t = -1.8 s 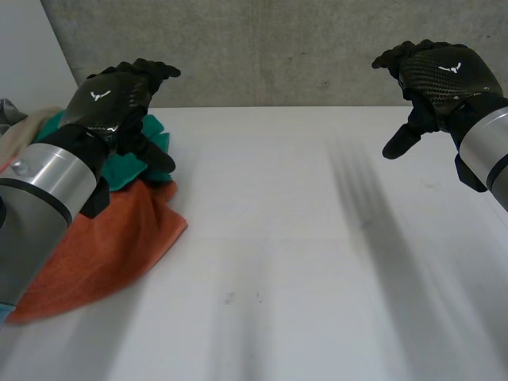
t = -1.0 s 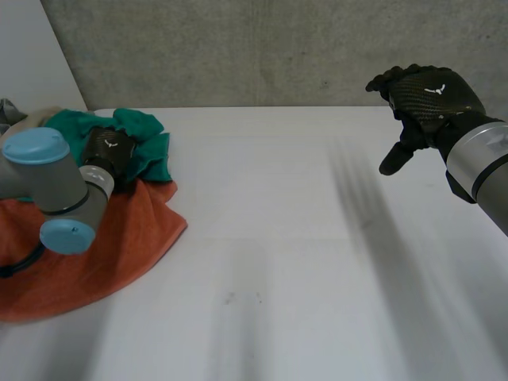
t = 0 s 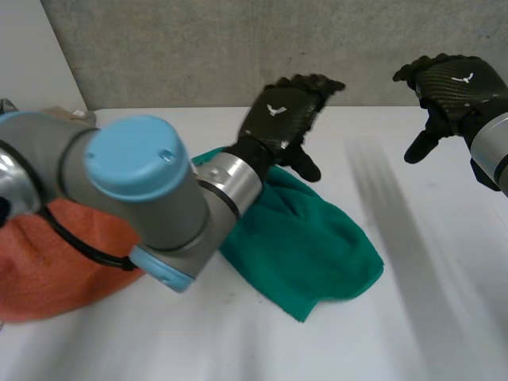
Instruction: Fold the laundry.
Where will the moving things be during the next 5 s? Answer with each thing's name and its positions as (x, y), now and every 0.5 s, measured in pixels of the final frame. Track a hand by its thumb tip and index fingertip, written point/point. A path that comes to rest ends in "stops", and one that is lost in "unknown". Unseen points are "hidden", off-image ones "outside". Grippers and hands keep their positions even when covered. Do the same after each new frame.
green towel: (271, 229) (271, 229) (271, 229) (271, 229) (271, 229) (271, 229) (275, 227) (275, 223) (224, 248) (214, 242) (220, 221)
orange towel: (68, 221) (68, 221) (67, 220) (59, 211) stops
left robot hand: (316, 177)/(343, 86) (229, 217)/(249, 151) (156, 242)/(169, 204) (64, 200)/(70, 173) (114, 189)/(129, 145) (185, 221)/(212, 175) (189, 190)/(204, 165) (181, 140)/(193, 115) (182, 115)/(195, 88) (174, 83)/(189, 50) (170, 62)/(186, 28)
right robot hand: (408, 160)/(395, 78) (359, 233)/(331, 161) (320, 292)/(281, 227) (320, 291)/(282, 226) (326, 286)/(287, 220) (372, 283)/(339, 214) (364, 263)/(331, 204) (363, 281)/(333, 238) (309, 319)/(273, 264) (315, 251)/(278, 198) (311, 193)/(290, 163)

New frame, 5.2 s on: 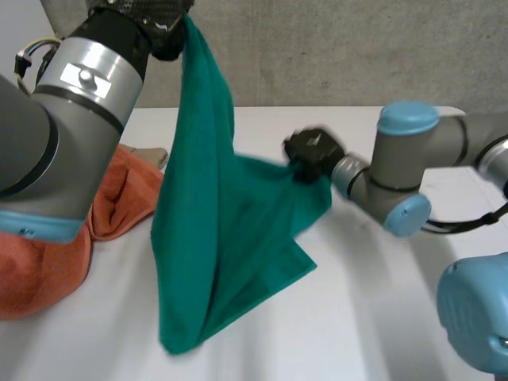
green towel: (222, 211) (298, 64) (298, 176) (290, 203) (287, 204) (288, 205) (290, 208) (292, 206) (291, 200) (296, 205) (302, 210)
left robot hand: (170, 57)/(186, 24) outside (179, 233)/(205, 181) (161, 223)/(176, 164) (163, 255)/(172, 210) (174, 275)/(180, 241) (187, 263)/(189, 238) (165, 217)/(171, 198) (162, 216)/(169, 197) (167, 216)/(177, 196) (173, 217)/(185, 195)
right robot hand: (302, 179)/(291, 162) (425, 16)/(418, 3) (400, 224)/(380, 196) (398, 264)/(374, 234) (402, 263)/(380, 234) (404, 265)/(382, 233) (402, 268)/(384, 221) (418, 264)/(403, 216) (431, 240)/(419, 221) (437, 239)/(421, 218) (443, 238)/(424, 215)

